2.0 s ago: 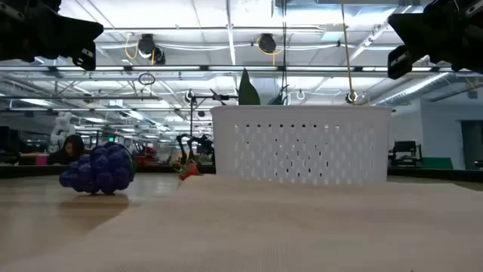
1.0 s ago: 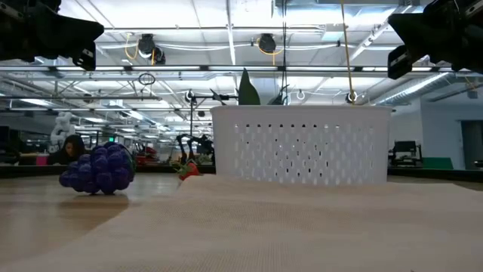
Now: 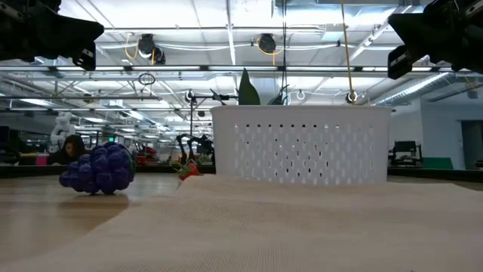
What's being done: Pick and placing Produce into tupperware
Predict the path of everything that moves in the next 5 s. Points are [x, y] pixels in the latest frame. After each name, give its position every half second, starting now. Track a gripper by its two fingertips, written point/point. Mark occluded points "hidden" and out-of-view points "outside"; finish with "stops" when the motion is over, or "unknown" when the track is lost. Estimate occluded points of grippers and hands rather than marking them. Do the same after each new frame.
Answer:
robot's right gripper: [393, 36]/[393, 36] [393, 36]/[393, 36] [393, 36]/[393, 36] [393, 36]/[393, 36] [393, 36]/[393, 36] [393, 36]/[393, 36] [393, 36]/[393, 36] [393, 35]/[393, 35] [375, 40]/[375, 40] [352, 62]/[352, 62] [358, 104]/[358, 104]

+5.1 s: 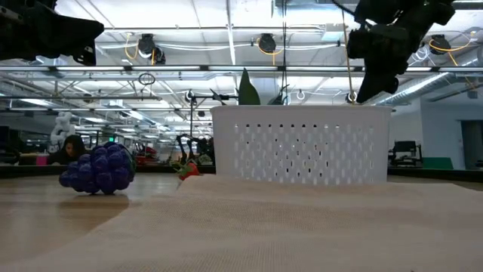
robot's right gripper: [360, 109]/[360, 109] [358, 116]/[358, 119] [369, 124]/[362, 130] [370, 147]/[361, 150] [367, 163]/[358, 164] [361, 167]/[356, 169] [363, 181]/[361, 180] [364, 190]/[361, 186] [367, 193]/[364, 189] [368, 195]/[366, 193] [363, 186]/[363, 184]

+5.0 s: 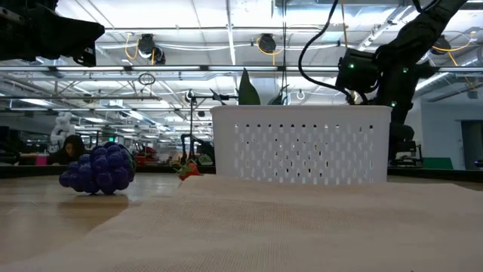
small red fruit: hidden hidden hidden hidden hidden [311, 110] [311, 128] [310, 153] stops
robot's right gripper: [363, 186]/[363, 184] [358, 175]/[357, 174] [337, 136]/[337, 137] [323, 96]/[322, 99] [313, 79]/[309, 84] [304, 110]/[298, 112] [314, 153]/[305, 153] [312, 171]/[303, 171] stops

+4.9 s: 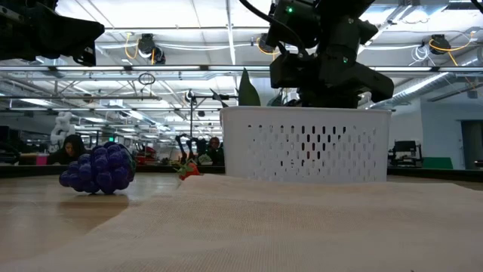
small red fruit: [309, 152] [308, 149] [308, 150] [309, 161] [311, 171] stops
robot's left gripper: [102, 29]/[100, 28] [102, 29]/[100, 28] [102, 29]/[100, 28] [102, 29]/[100, 28] [102, 29]/[100, 28] [102, 29]/[100, 28] [102, 29]/[100, 28] [102, 30]/[100, 28] [108, 39]/[106, 37] stops
robot's right gripper: [309, 171]/[302, 170] [303, 168]/[297, 168] [302, 167]/[295, 167] [305, 179]/[299, 178] [307, 180]/[297, 178] [292, 135]/[284, 134] [286, 101]/[286, 101] [282, 94]/[282, 94] [301, 81]/[301, 81] [330, 61]/[330, 61] [348, 62]/[348, 62]

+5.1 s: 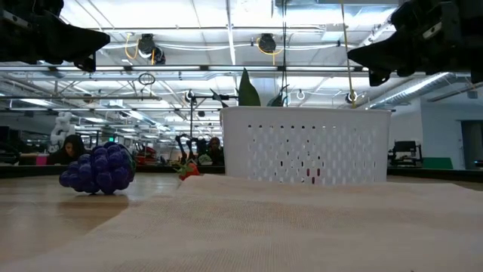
robot's left gripper: [108, 39]/[106, 38] [108, 34]/[106, 32] [108, 32]/[106, 30] [109, 29]/[107, 27] [122, 34]/[122, 34] [146, 38]/[145, 36] [142, 62]/[141, 59] [126, 96]/[117, 78] [119, 132]/[102, 94] [118, 156]/[103, 126] [120, 180]/[108, 159]
robot's right gripper: [351, 61]/[351, 61] [362, 63]/[362, 63] [362, 65]/[362, 65] [362, 67]/[362, 67] [362, 67]/[362, 67] [362, 67]/[362, 67] [362, 70]/[362, 70] [362, 71]/[362, 71] [362, 71]/[362, 71] [362, 73]/[362, 73] [362, 75]/[362, 75]

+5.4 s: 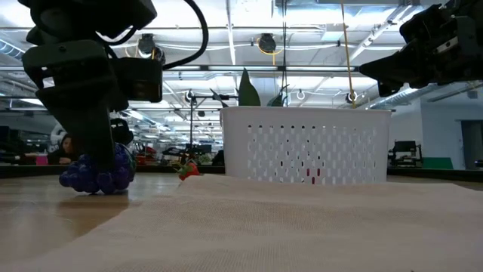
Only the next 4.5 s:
purple grape bunch: [99, 168] [99, 168] [99, 167] [97, 146] [106, 115] [116, 71] [122, 54] [128, 62] [134, 69] [162, 63]
robot's left gripper: [125, 195]/[111, 181] [127, 195]/[111, 184] [124, 194]/[116, 189] [123, 166]/[113, 158] [130, 134]/[121, 125] [140, 84]/[130, 75] [143, 55]/[134, 47] [147, 42]/[137, 32] [148, 54]/[137, 45] [177, 66]/[173, 56]

